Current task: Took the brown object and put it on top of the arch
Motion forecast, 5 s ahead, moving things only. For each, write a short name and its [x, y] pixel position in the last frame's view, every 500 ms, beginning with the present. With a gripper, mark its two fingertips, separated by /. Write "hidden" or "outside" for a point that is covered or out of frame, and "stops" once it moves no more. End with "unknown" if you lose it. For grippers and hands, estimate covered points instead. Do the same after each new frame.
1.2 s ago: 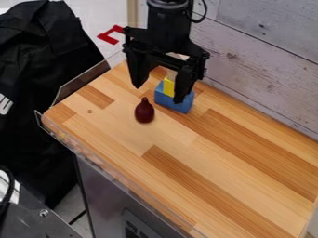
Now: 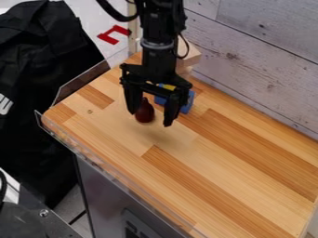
black robot gripper: [132, 114]/[166, 126] [131, 109]/[164, 121] [130, 104]/[162, 116] [129, 106]/[159, 116] [129, 111]/[156, 120] [128, 117]/[152, 124] [128, 120]/[150, 126] outside outside outside outside

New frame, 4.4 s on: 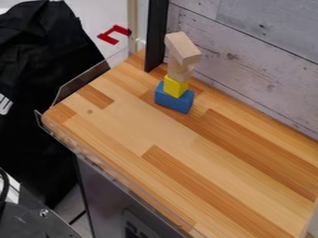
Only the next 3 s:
dark brown onion-shaped piece: hidden hidden [182, 0] [182, 14] [184, 27] [184, 38] [183, 38]
black robot gripper: outside outside [170, 1]/[192, 8] [166, 22]/[193, 27] [167, 35]/[194, 40] [166, 46]/[194, 51] [163, 45]/[195, 50]

